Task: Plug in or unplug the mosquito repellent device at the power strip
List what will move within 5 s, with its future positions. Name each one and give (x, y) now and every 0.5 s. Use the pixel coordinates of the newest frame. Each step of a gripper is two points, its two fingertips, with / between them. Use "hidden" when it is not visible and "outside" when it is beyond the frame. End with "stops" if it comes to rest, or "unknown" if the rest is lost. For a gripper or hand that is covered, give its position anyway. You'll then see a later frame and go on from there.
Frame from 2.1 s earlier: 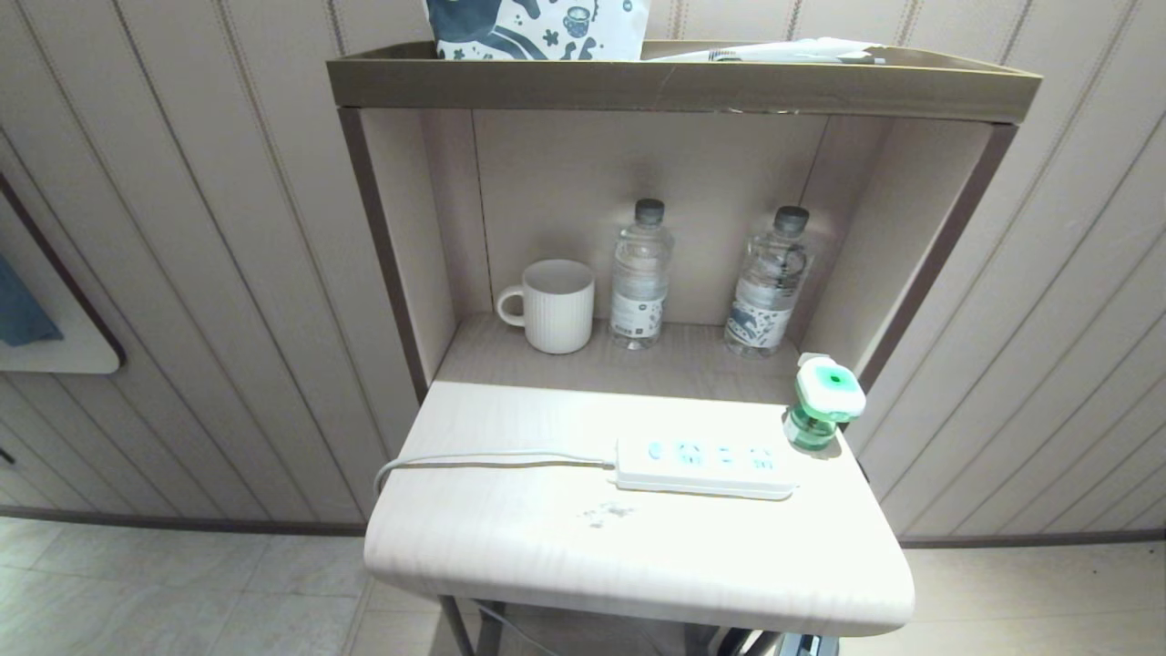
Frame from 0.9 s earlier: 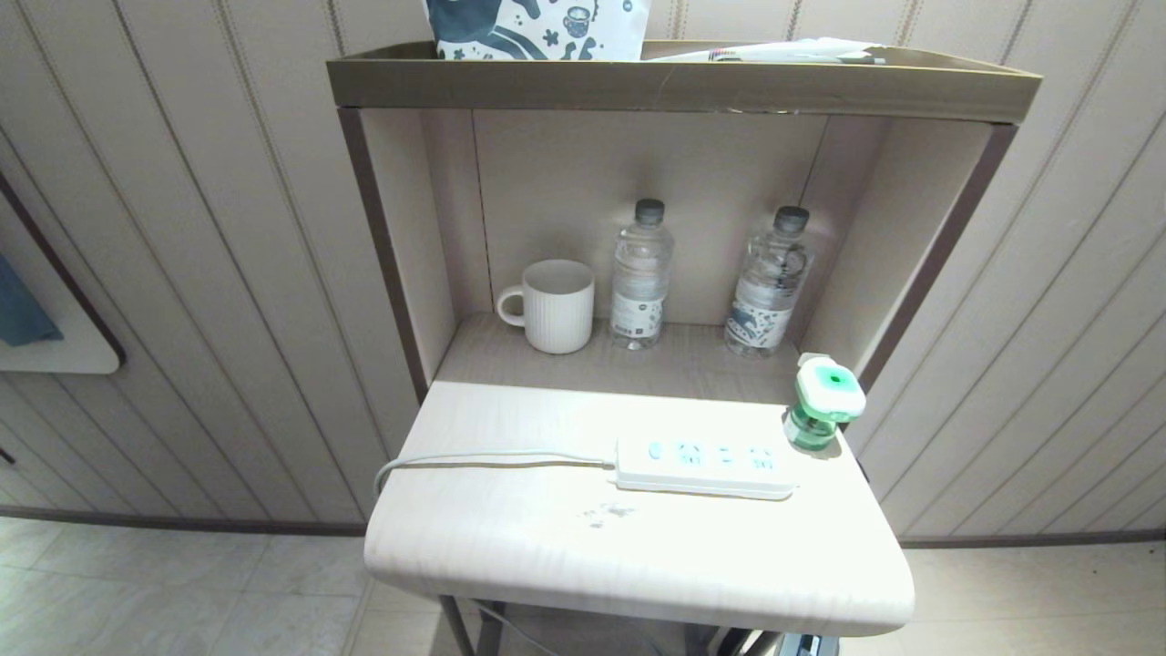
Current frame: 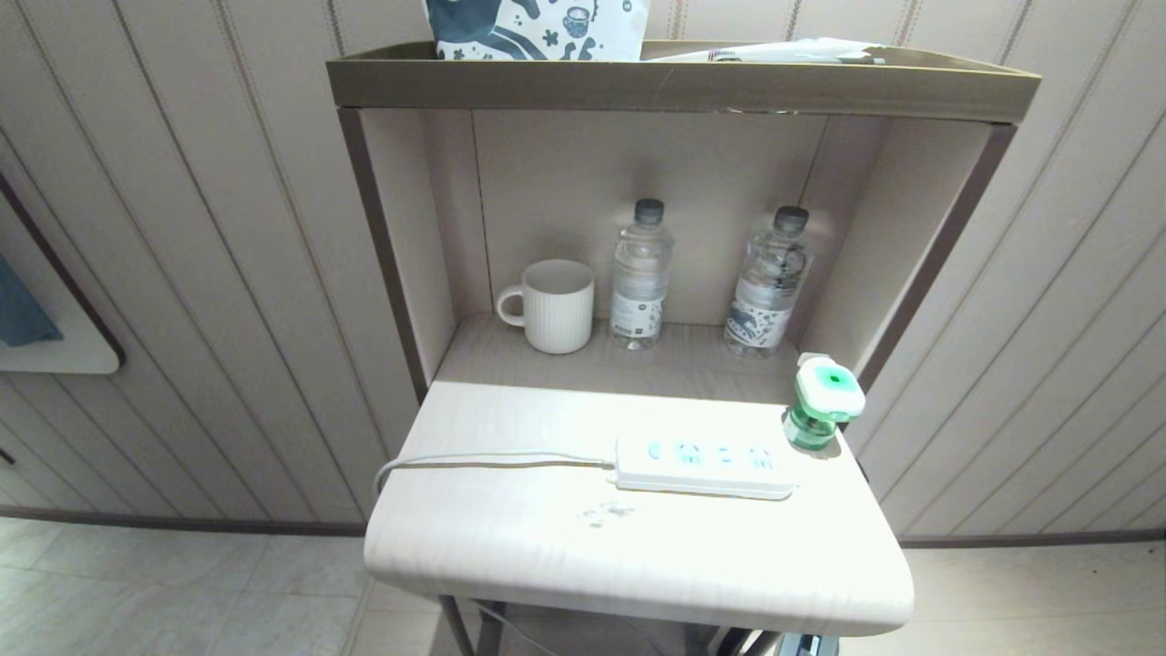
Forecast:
black two-finger gripper: outside outside (1067, 421)/(1150, 428) (989, 438)/(1083, 459) (877, 458)/(962, 456) (813, 431)/(920, 430) (791, 408)/(907, 412) (786, 403)/(894, 405) (782, 399)/(887, 403) (776, 399)/(882, 402) (772, 401)/(879, 404)

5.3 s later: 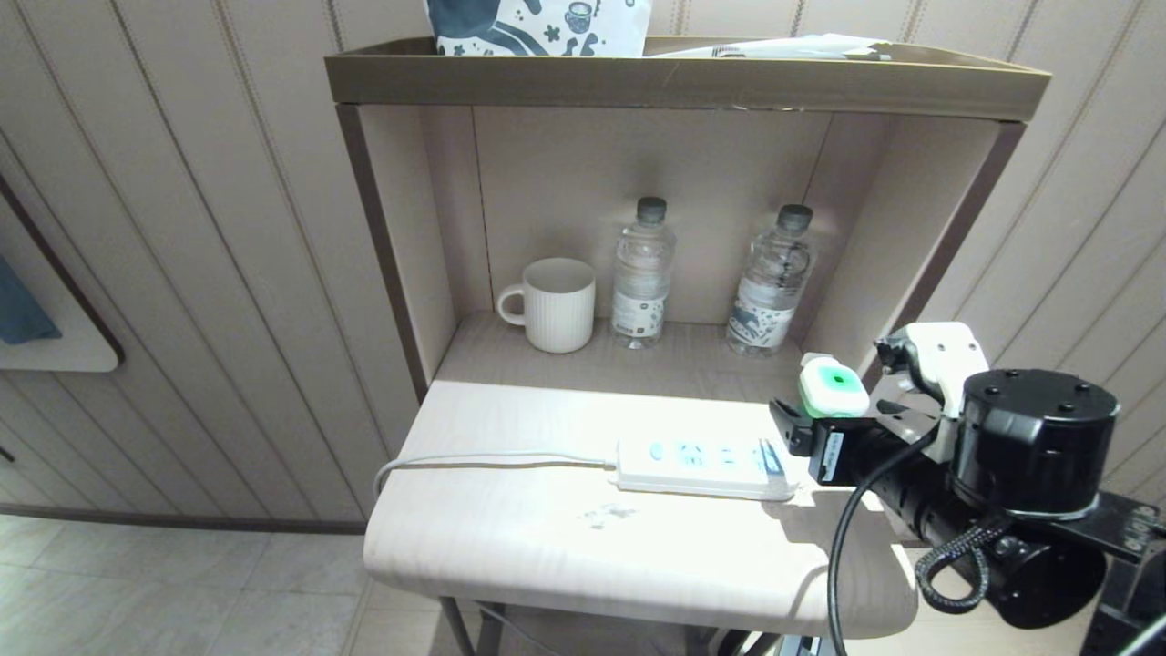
green and white mosquito repellent device: (822, 403) (822, 403) (822, 403) (822, 403) (822, 403) (821, 403) (826, 402) (908, 394) (1053, 453) (1073, 567) (975, 579)
black two-finger gripper: (771, 403)/(878, 405) (765, 398)/(872, 399) (762, 391)/(867, 391) (763, 386)/(866, 387) (767, 386)/(866, 388) (780, 385)/(856, 386) (792, 384)/(855, 386) (863, 375)/(930, 371) (1007, 438)/(1071, 419) (1029, 575)/(1083, 531) (917, 598)/(967, 541)

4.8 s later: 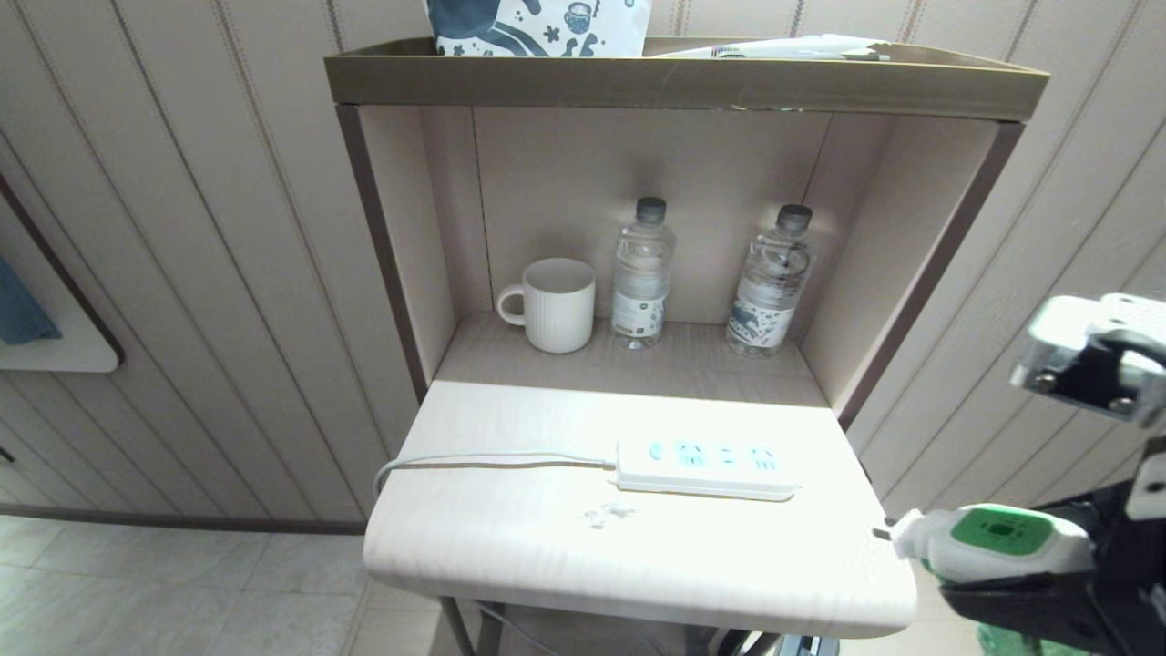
green and white mosquito repellent device: (1006, 574) (929, 588) (904, 582) (879, 575) (860, 571) (812, 552) (804, 553) (791, 567) (787, 573) (782, 570) (774, 564)
black two-finger gripper: (942, 590)/(995, 534) (879, 609)/(926, 551) (853, 602)/(900, 547) (826, 585)/(866, 535) (802, 567)/(838, 524) (755, 536)/(788, 503) (749, 548)/(776, 515) (735, 569)/(763, 534) (733, 578)/(762, 542) (733, 574)/(763, 541) (730, 567)/(762, 535)

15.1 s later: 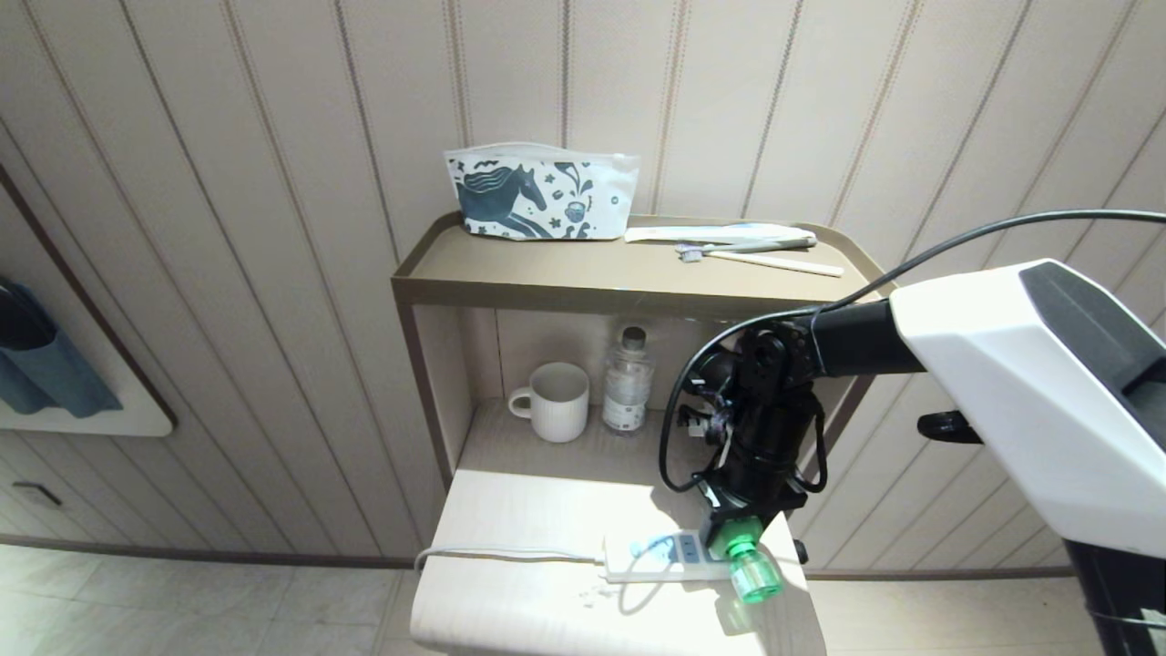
black two-finger gripper: (705, 554)/(752, 538) (705, 554)/(752, 537) (703, 552)/(751, 536) (703, 554)/(751, 538) (703, 556)/(752, 541) (703, 558)/(753, 543) (696, 562)/(763, 543) (699, 568)/(781, 545) (830, 581)/(910, 568) (961, 594)/(1039, 591) (1075, 605)/(1151, 610)

